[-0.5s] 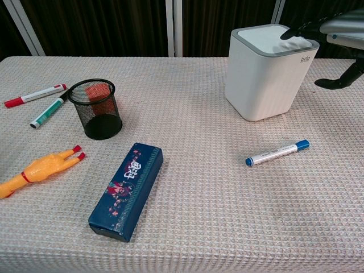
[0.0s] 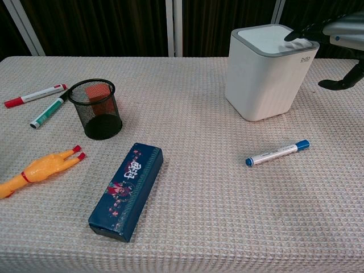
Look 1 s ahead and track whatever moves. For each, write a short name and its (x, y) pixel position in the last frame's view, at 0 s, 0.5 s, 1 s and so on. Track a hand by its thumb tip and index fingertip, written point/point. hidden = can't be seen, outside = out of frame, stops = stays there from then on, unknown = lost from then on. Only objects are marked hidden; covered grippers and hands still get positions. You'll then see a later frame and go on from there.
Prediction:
black five-fingered robot hand: (319, 84)/(286, 40) (315, 83)/(289, 43) (312, 81)/(289, 45)

